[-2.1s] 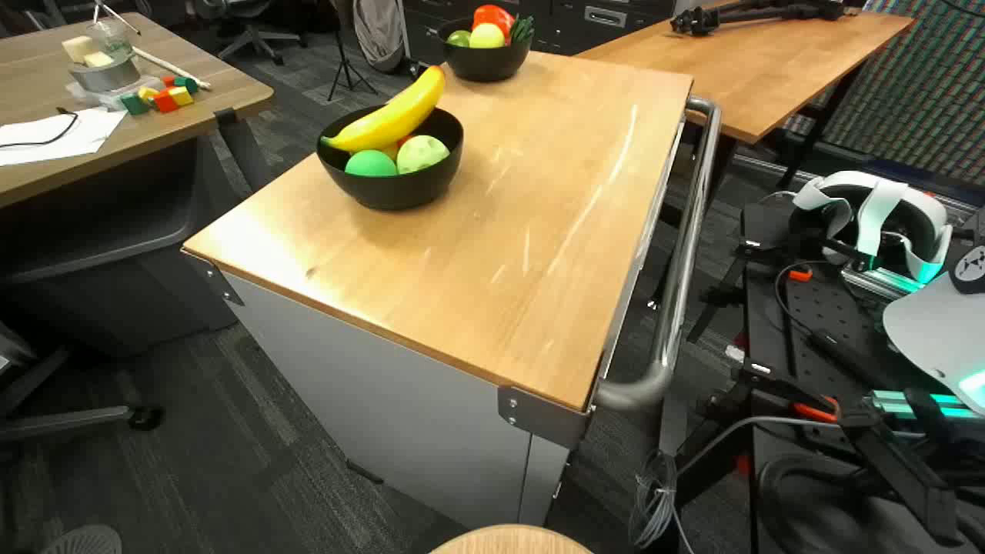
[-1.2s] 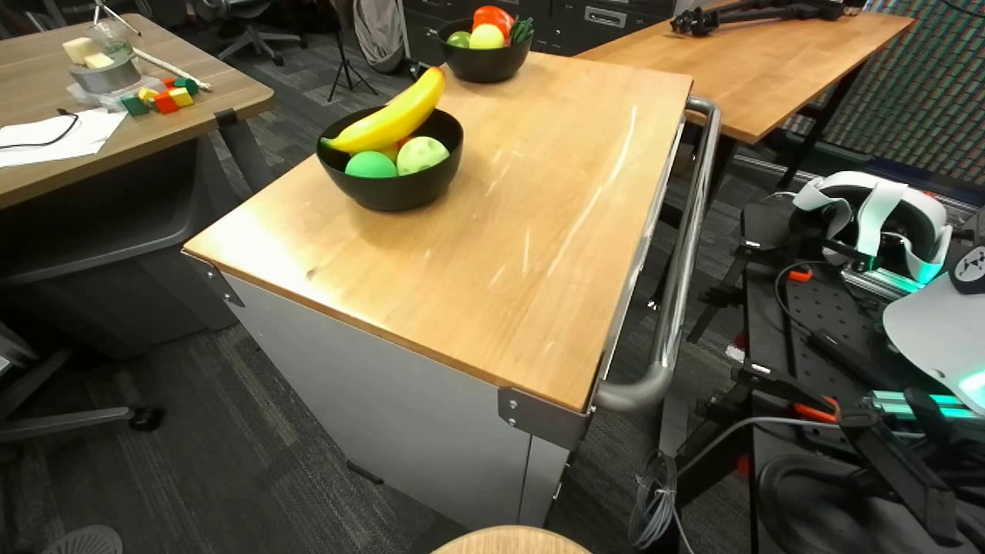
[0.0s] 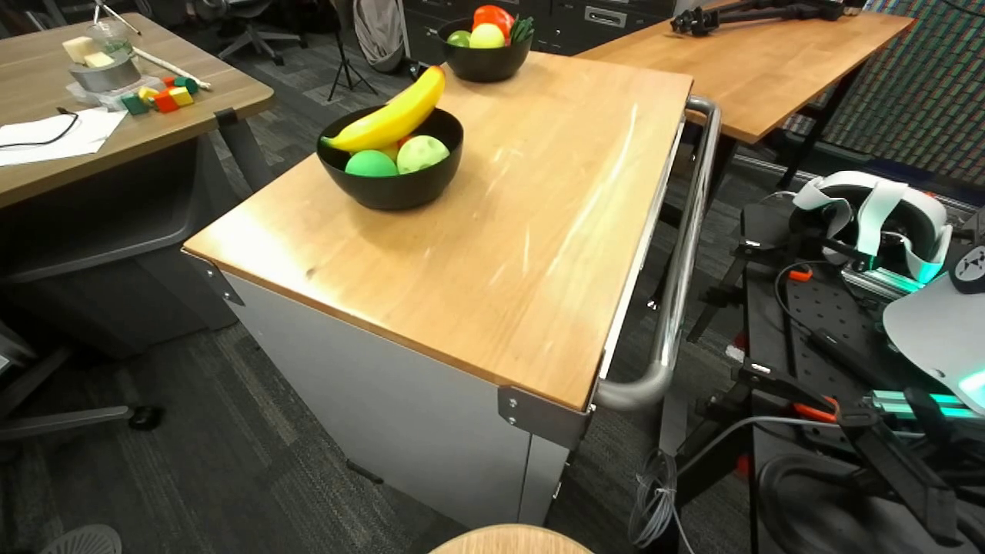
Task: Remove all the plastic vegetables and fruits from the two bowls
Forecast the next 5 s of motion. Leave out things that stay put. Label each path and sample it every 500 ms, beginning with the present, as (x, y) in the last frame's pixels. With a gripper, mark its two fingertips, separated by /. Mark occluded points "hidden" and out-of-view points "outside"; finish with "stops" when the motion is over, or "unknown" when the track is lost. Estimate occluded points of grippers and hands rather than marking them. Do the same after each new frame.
red radish with green leaves: (505, 43) (505, 43) (505, 43) (505, 43) (505, 43) (505, 43) (505, 43) (506, 42) (507, 39) (502, 25) (494, 6)
gripper: outside outside outside (546, 16)/(510, 26) (537, 39)/(519, 45) (536, 32)/(522, 37) (543, 22)/(510, 32) (528, 37)/(512, 42) (523, 37)/(522, 38) outside outside

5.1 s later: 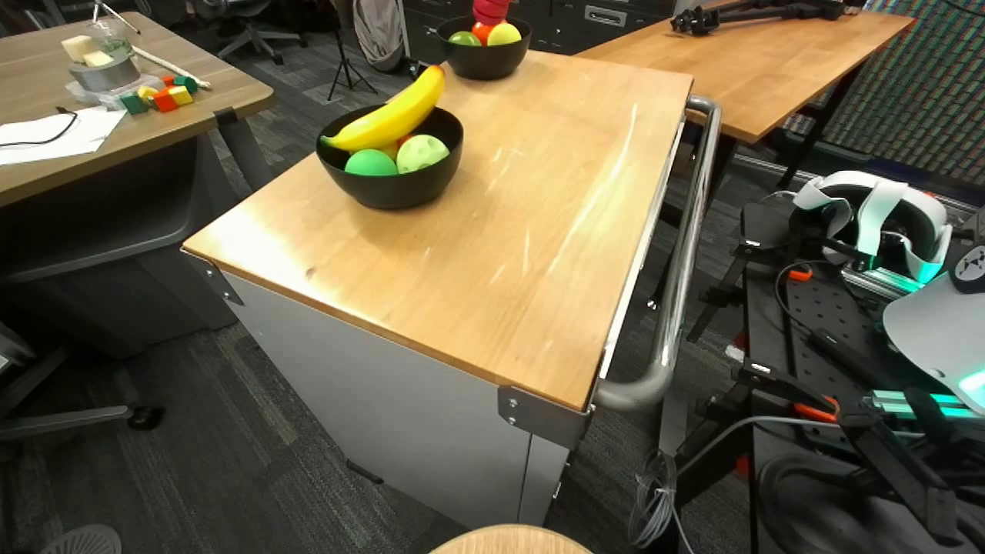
red radish with green leaves: (492, 3) (498, 56) (500, 66) (501, 73) stops
gripper: outside (510, 40)/(509, 41) (524, 53)/(513, 57) (533, 47)/(509, 55) outside/(523, 3) outside/(527, 5) outside outside outside (468, 25)/(390, 14) (460, 73)/(382, 65)

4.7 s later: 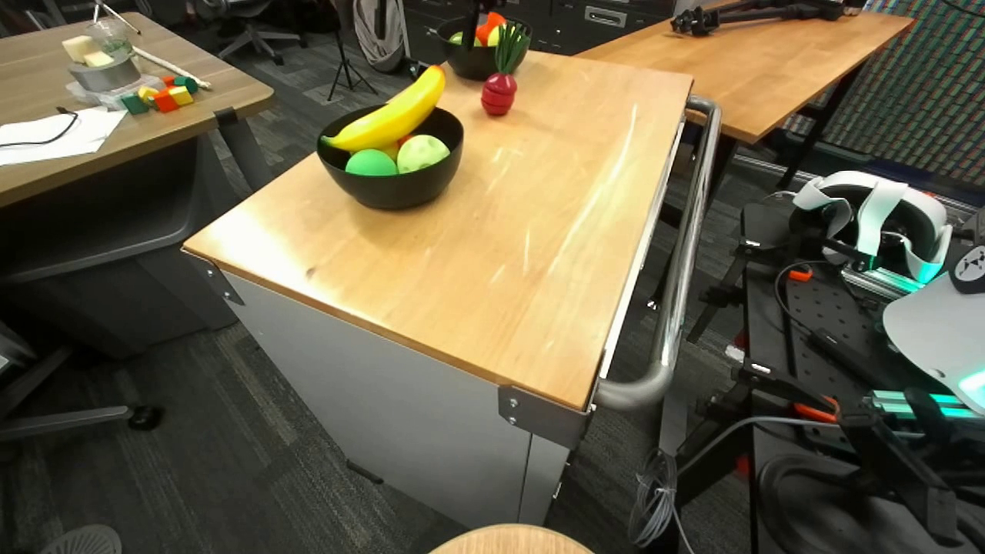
red radish with green leaves: (502, 80) (502, 80) (502, 80) (502, 80) (502, 80) (502, 80) (502, 80) (505, 80) (515, 78) (525, 77) (528, 77)
yellow banana: (392, 117) (392, 117) (402, 104) (426, 71) (449, 38) (469, 30) (485, 51) (497, 69) (503, 81) (509, 93) (511, 97)
round green fruit: (371, 172) (371, 172) (376, 173) (390, 174) (404, 175) stops
bumpy pale green fruit: (423, 158) (423, 158) (426, 157) (434, 154) (441, 151) stops
gripper: (464, 52)/(385, 41) (458, 87)/(381, 82) (448, 109)/(389, 107) (427, 112)/(398, 111) (433, 62)/(402, 61) outside (490, 29)/(477, 44) (483, 67)/(475, 83) (485, 64)/(472, 89) outside/(463, 24) outside

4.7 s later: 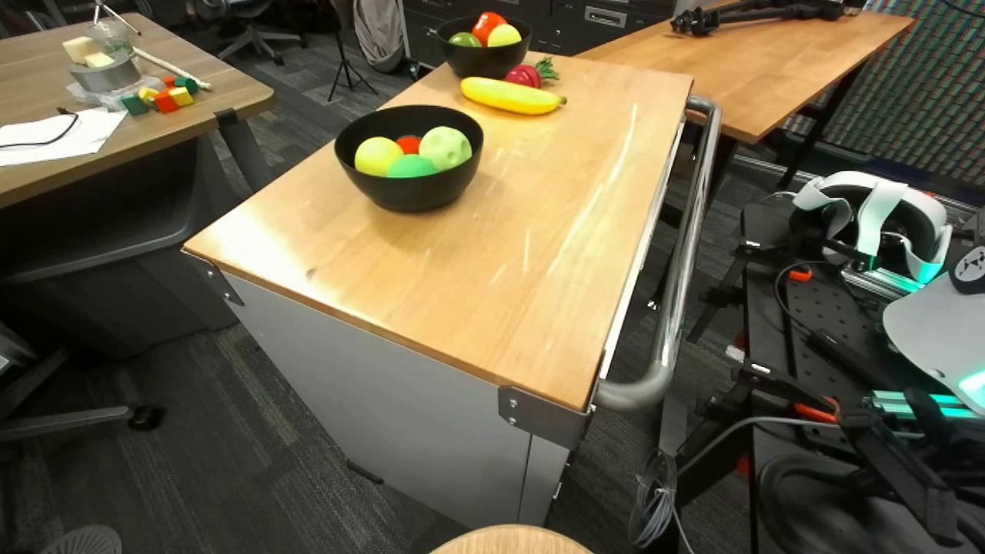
yellow lemon: (379, 158) (379, 158) (379, 158) (379, 158) (379, 158) (379, 158) (380, 158) (390, 156) (398, 153) (402, 134) (410, 93)
red strawberry: (409, 149) (409, 149) (409, 149) (409, 149) (409, 149) (409, 149) (411, 149) (422, 146) (432, 144) stops
gripper: outside outside (511, 3)/(475, 21) (516, 10)/(484, 35) (492, 40)/(466, 67) (450, 98)/(435, 133) (412, 122)/(396, 158) (398, 138)/(382, 172) (410, 154)/(398, 179) (413, 148)/(400, 168) (417, 75)/(402, 92)

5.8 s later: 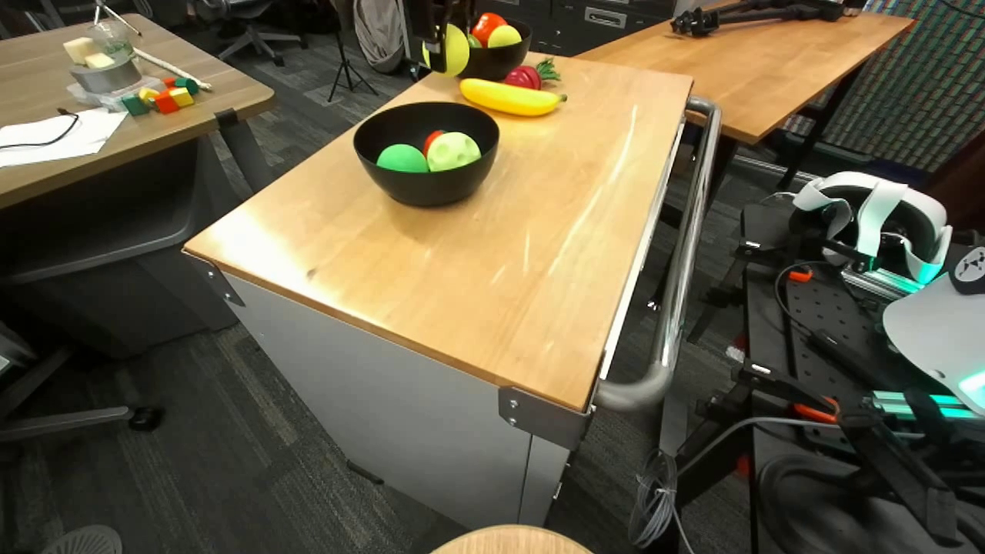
yellow lemon: (445, 49) (453, 88) (462, 100) (464, 106) (466, 112) (468, 115) stops
round green fruit: (402, 166) (402, 166) (402, 166) (402, 166) (402, 166) (400, 166) (394, 165) (390, 164) (384, 163) (378, 161) (373, 157)
bumpy pale green fruit: (453, 155) (453, 155) (453, 155) (453, 155) (453, 155) (452, 156) (447, 158) (442, 160) (435, 160) (429, 160) (423, 159)
black bowl: (426, 152) (426, 152) (426, 152) (426, 152) (426, 152) (425, 152) (421, 153) (417, 154) (411, 153) (405, 153) (402, 150)
gripper: (458, 58)/(440, 71) (469, 96)/(450, 110) (474, 72)/(449, 97) (451, 35)/(420, 58) (444, 95)/(415, 114) (441, 141)/(425, 156) (433, 143)/(419, 156) (426, 146)/(412, 158) (406, 147)/(388, 159) (398, 148)/(381, 161) (391, 146)/(375, 161)

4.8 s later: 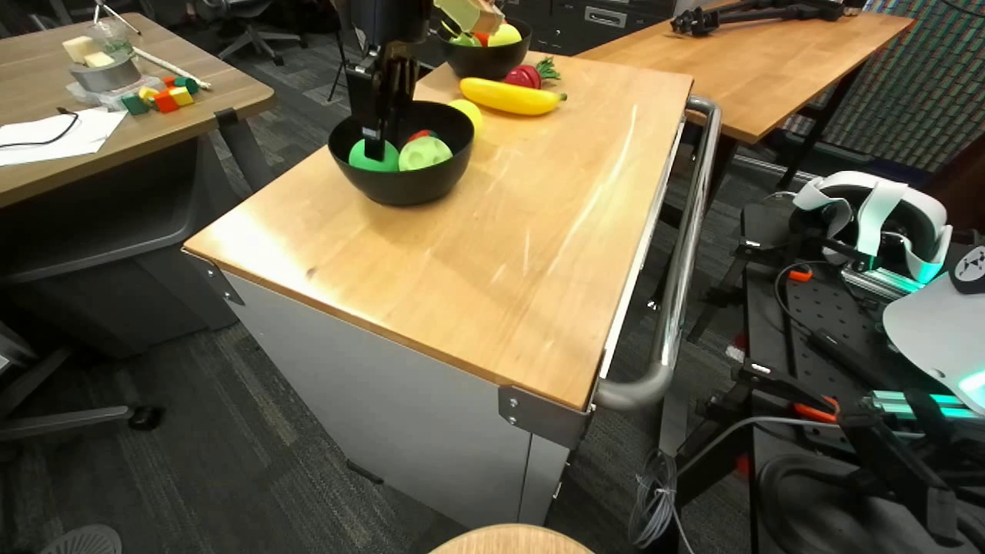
round green fruit: (374, 160) (372, 152) (371, 149) (391, 132) (411, 115) (421, 153) (428, 200) (433, 244) (388, 252) (343, 261) (315, 266)
bumpy pale green fruit: (425, 160) (422, 157) (423, 154) (406, 155) (389, 157) (386, 152) (385, 147) stops
gripper: (389, 149)/(377, 159) (403, 158)/(388, 176) (400, 165)/(391, 176) (404, 141)/(399, 154) (435, 118)/(439, 134) (521, 185)/(534, 200) (539, 206)/(552, 222) (497, 154)/(525, 191) (403, 20)/(398, 34) (410, 53)/(404, 70) (404, 96)/(401, 125)

